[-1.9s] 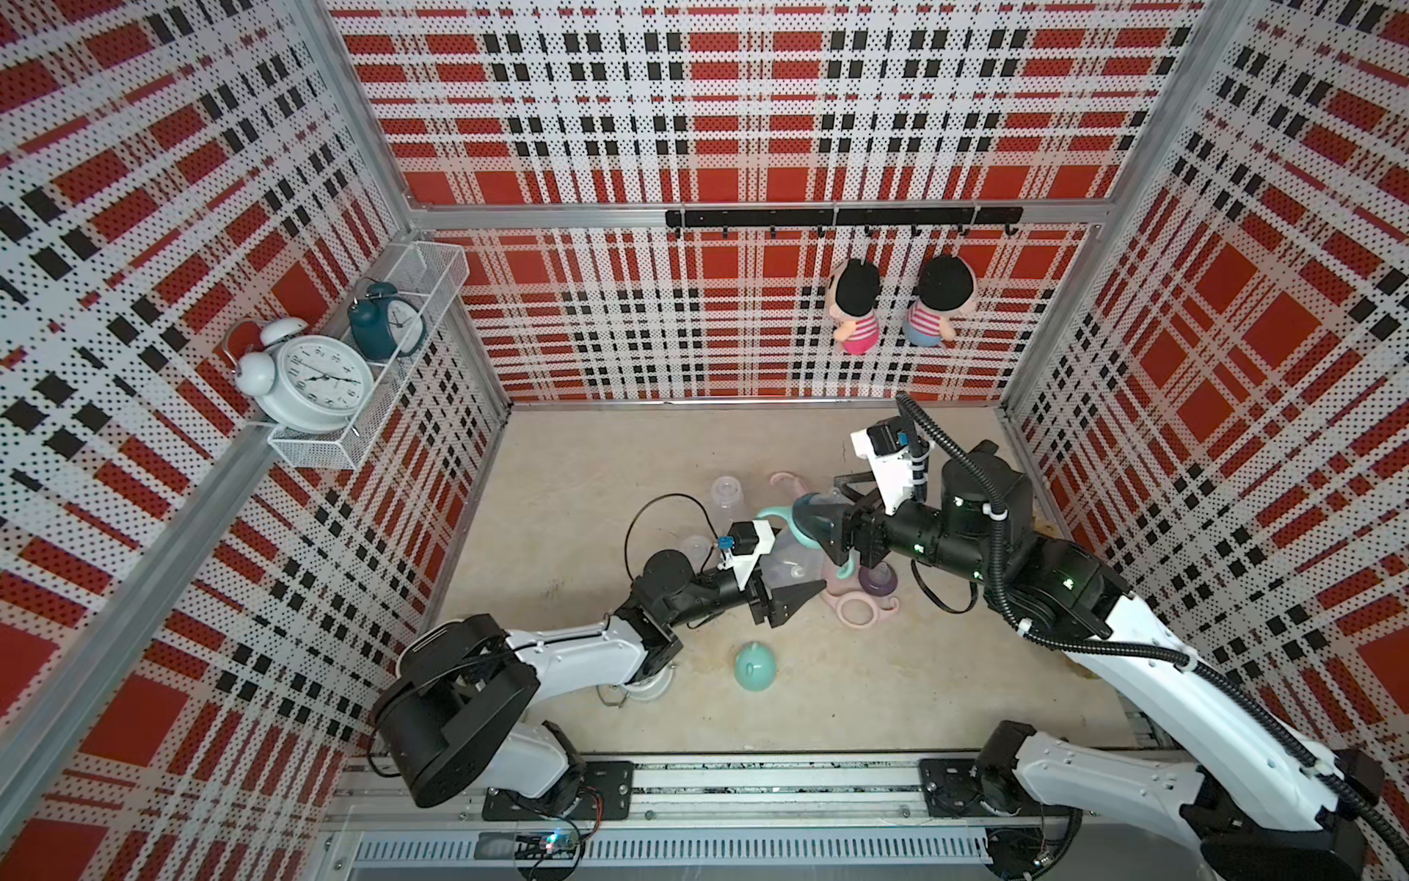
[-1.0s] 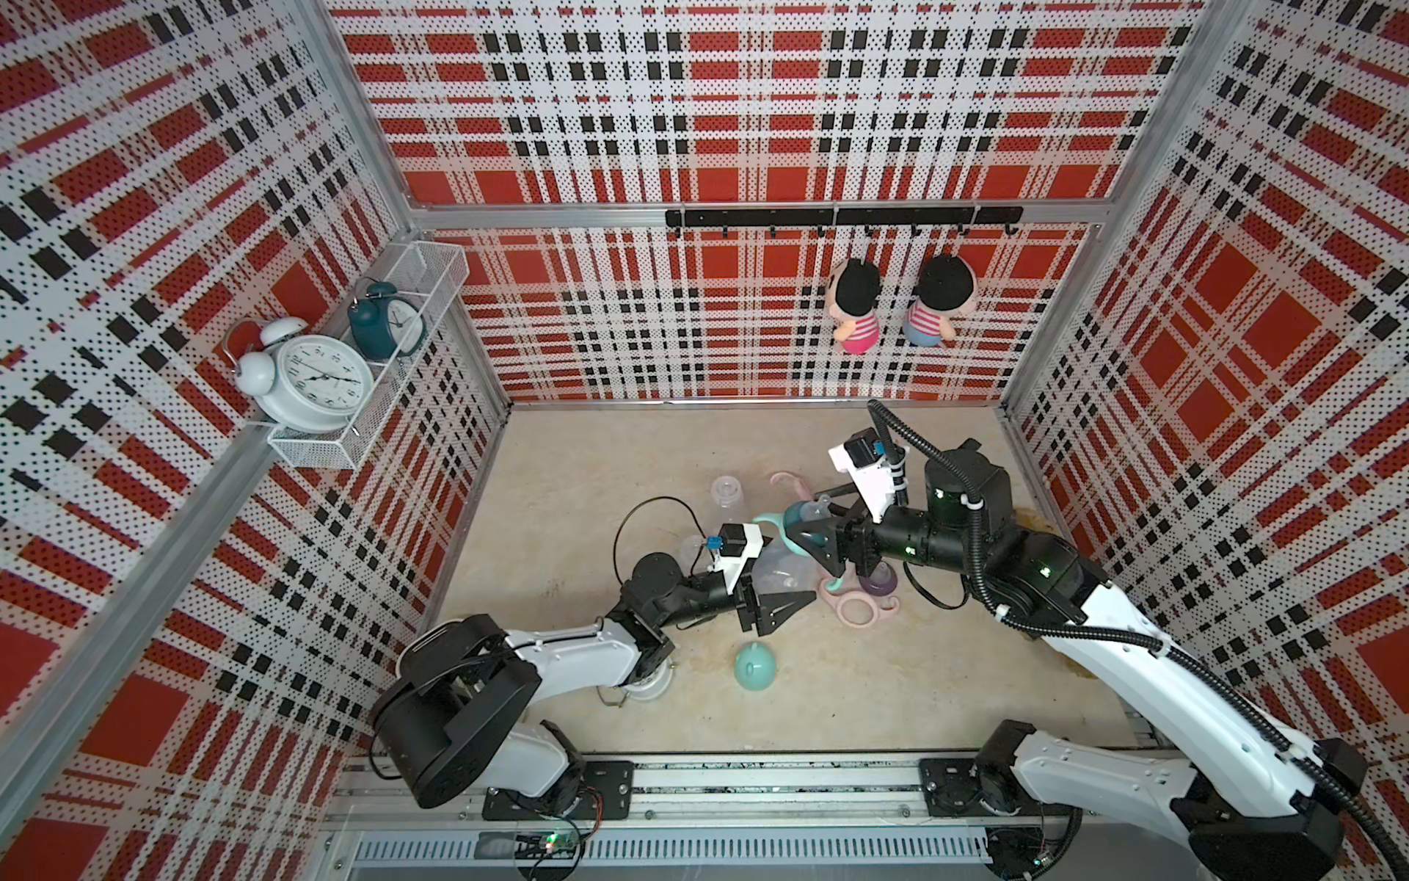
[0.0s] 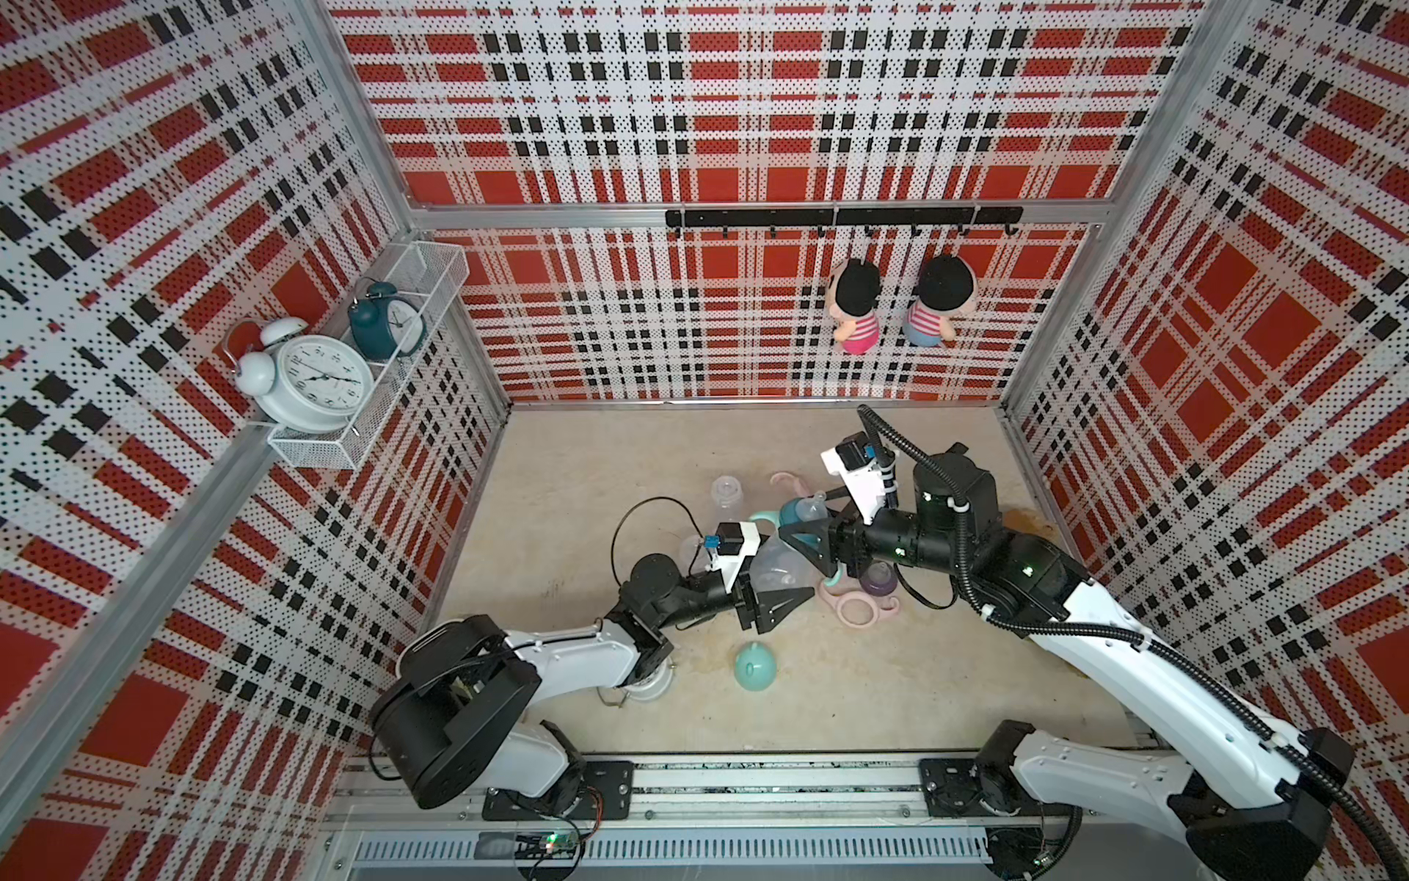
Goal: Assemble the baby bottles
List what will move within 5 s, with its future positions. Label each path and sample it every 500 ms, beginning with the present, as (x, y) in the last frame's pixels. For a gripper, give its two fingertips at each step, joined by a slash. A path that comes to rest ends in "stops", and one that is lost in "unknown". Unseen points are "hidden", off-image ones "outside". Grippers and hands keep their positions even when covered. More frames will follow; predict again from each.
clear baby bottle: (784, 562) (784, 562) (784, 562) (786, 560) (792, 561) (782, 551) (780, 563) (786, 557) (807, 524) (870, 489) (864, 487)
teal handle ring: (795, 542) (795, 542) (795, 542) (797, 540) (803, 540) (790, 522) (793, 539) (802, 536) (822, 506) (873, 482) (866, 478)
blue nipple collar: (804, 520) (804, 520) (804, 520) (806, 518) (810, 518) (801, 502) (801, 517) (808, 515) (829, 489) (875, 466) (868, 463)
robot's left gripper: (795, 544)/(812, 590) (795, 545)/(812, 590) (795, 544)/(813, 589) (795, 542)/(818, 585) (795, 540)/(829, 577) (788, 531)/(813, 572) (796, 551)/(811, 598) (795, 550)/(810, 596) (778, 519)/(809, 562) (751, 510)/(789, 546) (724, 511)/(765, 545)
robot's right gripper: (780, 533)/(807, 504) (779, 531)/(807, 503) (781, 526)/(807, 501) (783, 522)/(811, 499) (786, 508)/(823, 498) (790, 519)/(830, 491) (776, 544)/(800, 511) (774, 540)/(797, 512) (799, 501)/(833, 482) (857, 456)/(896, 458) (848, 453)/(885, 454)

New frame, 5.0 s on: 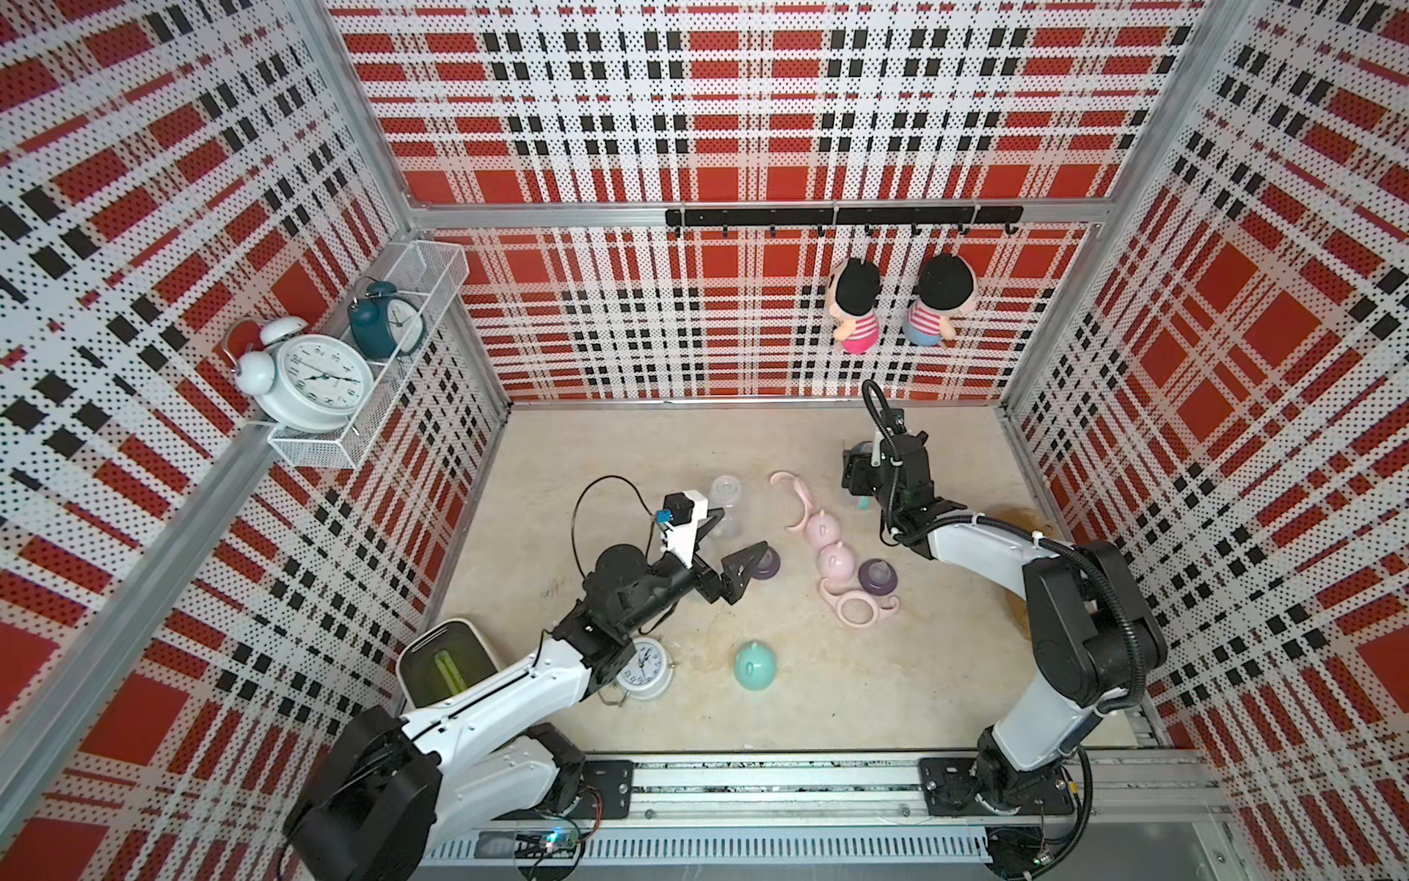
teal bottle cap: (755, 665) (755, 665) (755, 665) (755, 665) (755, 665) (755, 665) (754, 664) (768, 631) (793, 575) hidden hidden
robot's left gripper: (723, 512)/(764, 546) (712, 508)/(754, 539) (695, 501)/(739, 526) (676, 496)/(719, 510) stops
robot's right gripper: (848, 453)/(885, 454) (845, 465)/(884, 465) (837, 468)/(889, 465) (785, 532)/(832, 509) (754, 649)/(785, 609) (745, 688)/(773, 647) (740, 685)/(766, 650) (746, 670)/(772, 639) (790, 556)/(827, 538) (837, 469)/(876, 462) (854, 454)/(892, 450)

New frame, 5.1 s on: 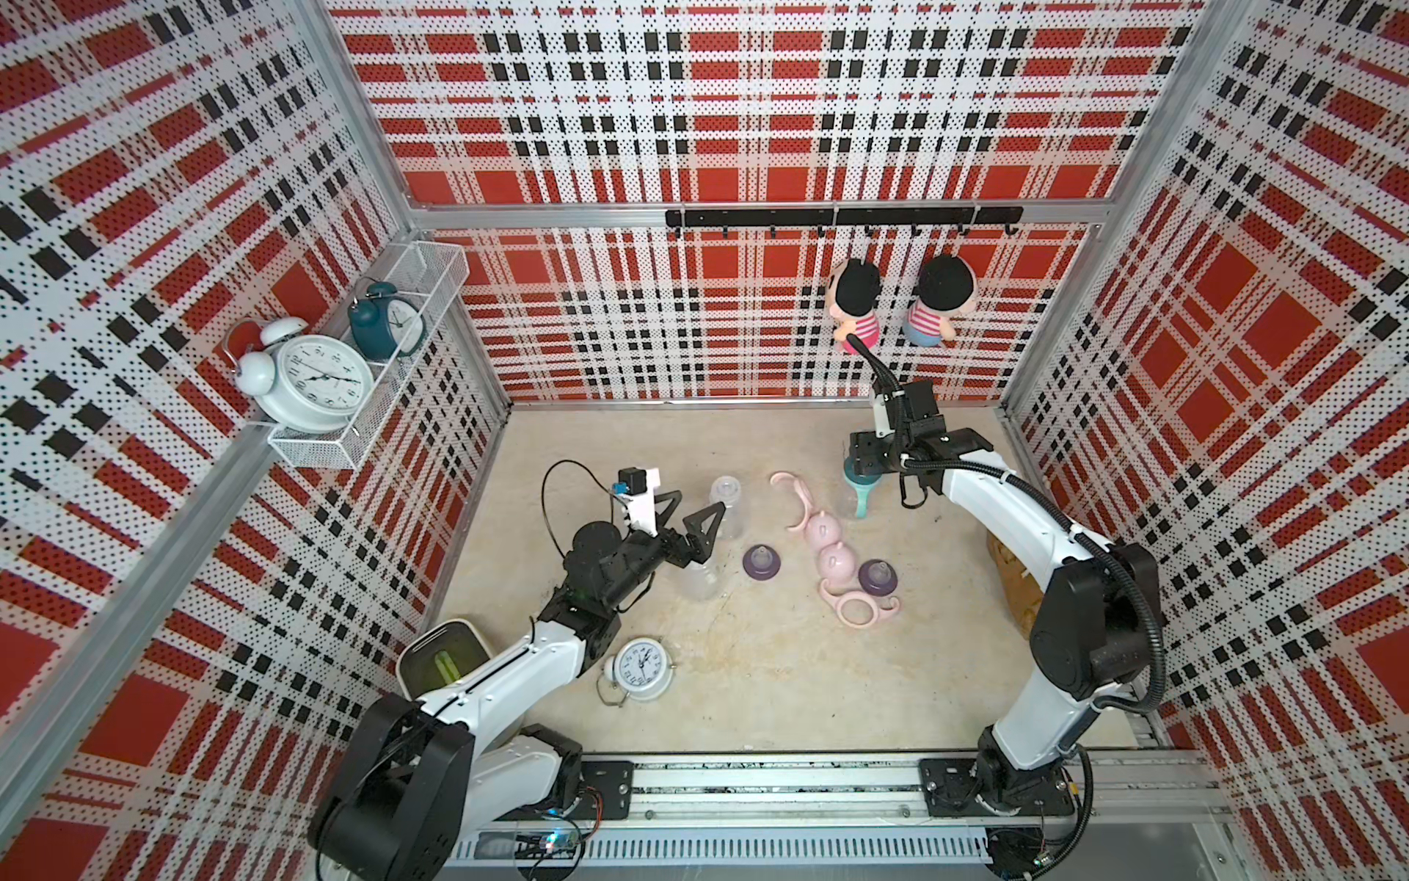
robot's left gripper: (681, 494)/(722, 507) (680, 493)/(722, 507) (680, 493)/(722, 506) (680, 493)/(722, 506) (680, 493)/(722, 506) (679, 492)/(721, 505) (675, 490)/(717, 504) (646, 486)/(689, 489) (626, 493)/(670, 486) stops
robot's right gripper: (852, 450)/(890, 447) (849, 456)/(887, 451) (846, 459)/(885, 454) (846, 466)/(885, 461) (845, 470)/(883, 466) (844, 470)/(884, 466) (845, 460)/(894, 455) (792, 513)/(838, 493) (715, 575)/(751, 541) (687, 574)/(720, 541) (675, 571)/(704, 543)

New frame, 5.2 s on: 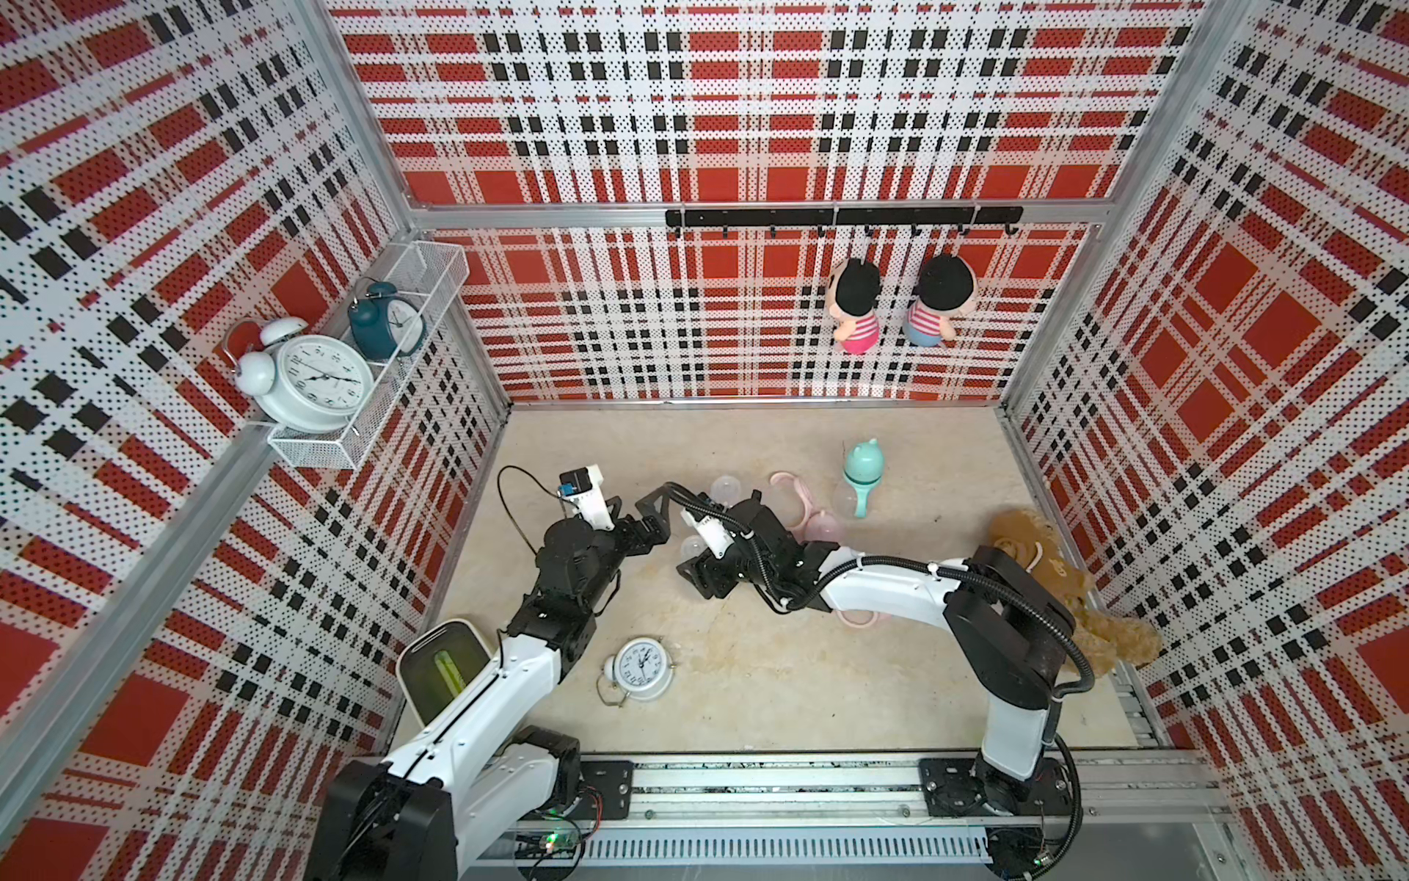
clear baby bottle: (698, 566) (715, 558) (749, 547) (790, 537) (780, 543) (775, 545) (770, 542) stops
robot's left gripper: (619, 499)/(665, 491) (627, 496)/(673, 492) (689, 499)/(735, 520) (748, 529)/(783, 574) (774, 538)/(801, 585) (779, 540)/(800, 581) (761, 534)/(785, 572) stops
robot's right gripper: (677, 571)/(703, 547) (679, 569)/(703, 546) (737, 549)/(764, 529) (780, 535)/(807, 517) (770, 542)/(791, 520) (766, 545)/(793, 516) (809, 549)/(852, 531) (841, 591)/(885, 586) (821, 610)/(856, 606) (801, 617)/(834, 612) (821, 650)/(851, 642)

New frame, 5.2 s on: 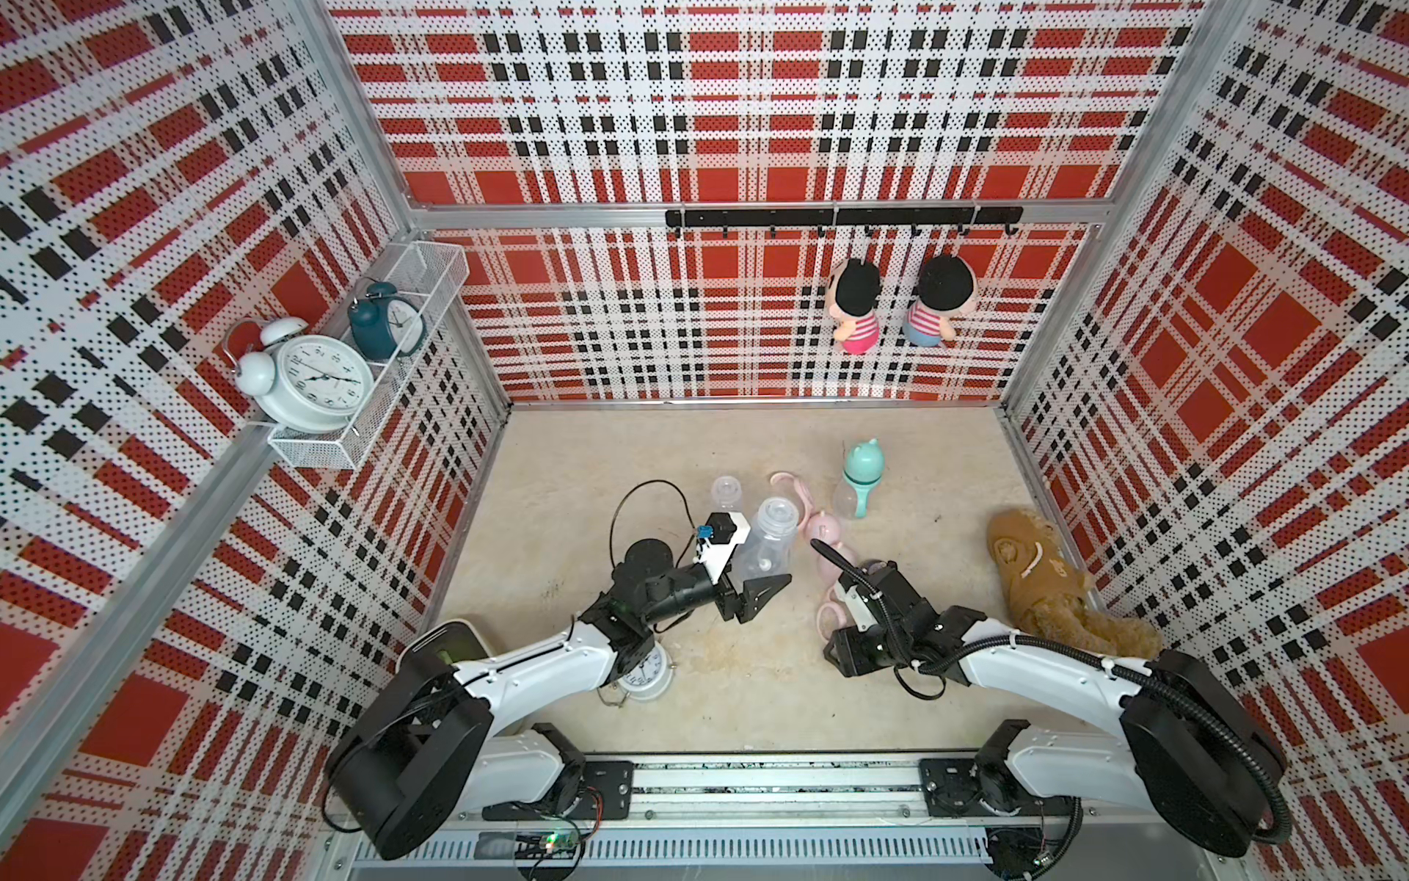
clear baby bottle: (764, 542) (762, 543) (761, 544) (759, 544) (757, 544) (756, 544) (752, 546) (745, 543) (723, 536) (714, 541) (713, 542)
pink handle ring: (839, 619) (838, 571) (837, 522) (820, 493) (789, 500) (773, 513) (766, 520) (755, 520) (727, 516) (716, 519) (715, 520)
robot's left gripper: (765, 539)/(789, 578) (764, 539)/(789, 578) (760, 537)/(786, 576) (759, 537)/(785, 577) (760, 535)/(786, 575) (763, 533)/(789, 576) (758, 530)/(785, 573) (750, 526)/(780, 567) (725, 520)/(755, 558) stops
robot's right gripper: (825, 656)/(850, 649) (840, 648)/(844, 647) (826, 566)/(830, 565) (790, 524)/(792, 521) (765, 541)/(764, 539) (755, 553)/(754, 551) (751, 555)/(750, 554) (753, 563)/(747, 560) (766, 551)/(776, 538) (776, 565)/(815, 549) (770, 584)/(808, 564)

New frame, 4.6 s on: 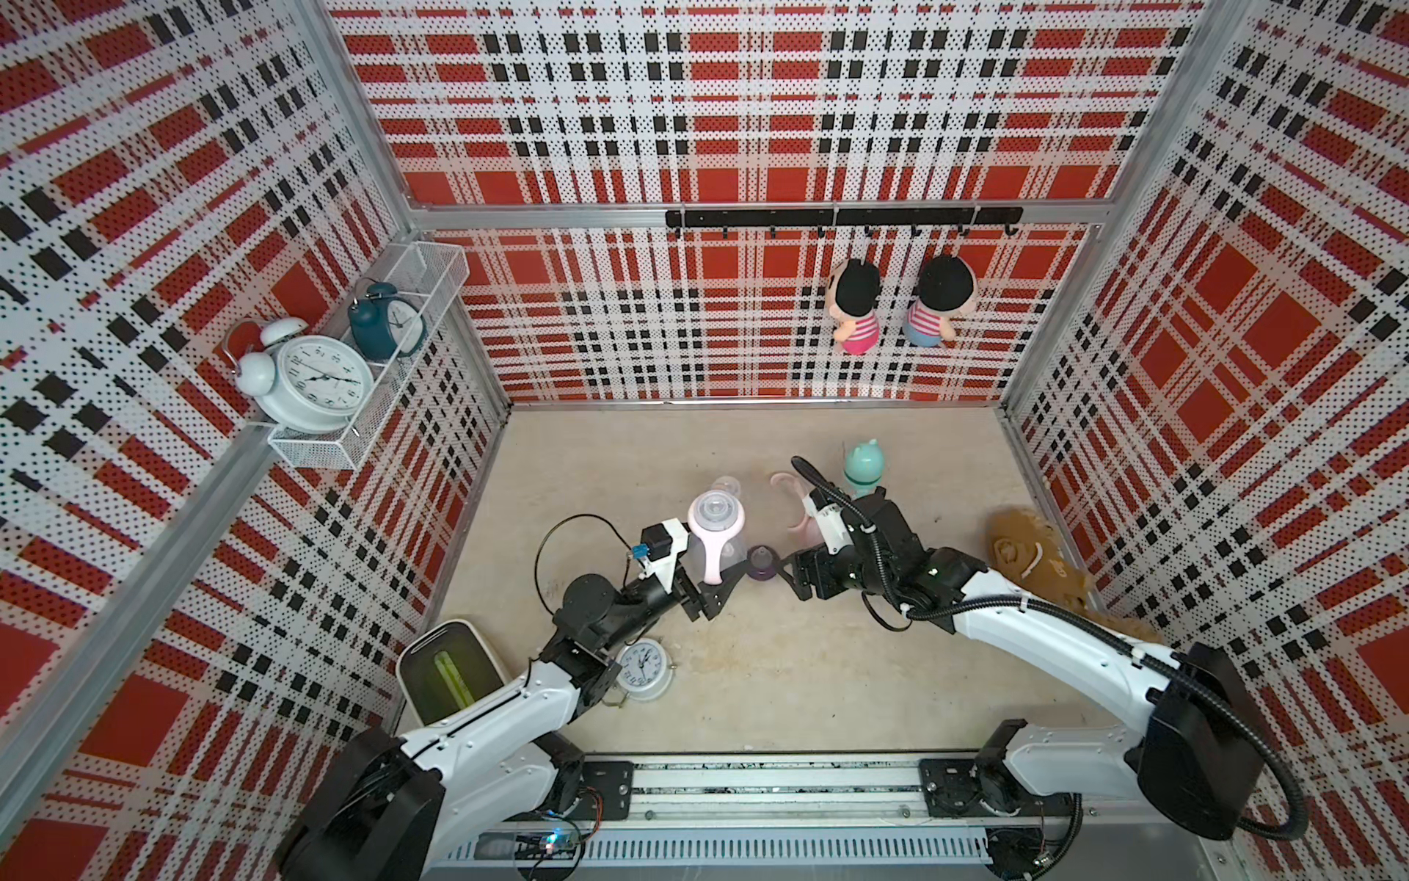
pink handle ring: (715, 520) (715, 520) (715, 520) (715, 520) (717, 520) (723, 521) (725, 523) (727, 524) (730, 527) (733, 535) (735, 542)
robot's left gripper: (715, 521)/(746, 560) (716, 525)/(746, 563) (715, 526)/(746, 564) (716, 526)/(747, 564) (716, 527)/(747, 565) (722, 526)/(753, 565) (723, 527)/(754, 566) (725, 528)/(755, 567) (726, 529)/(756, 568) (727, 530)/(757, 569) (734, 550)/(762, 591)
robot's right gripper: (778, 567)/(818, 551) (768, 584)/(805, 563) (750, 569)/(785, 547) (743, 564)/(774, 545) (745, 563)/(770, 549) (761, 594)/(789, 577) (776, 625)/(811, 602) (774, 623)/(807, 599) (776, 625)/(806, 603) (784, 617)/(814, 596) (804, 569)/(839, 553)

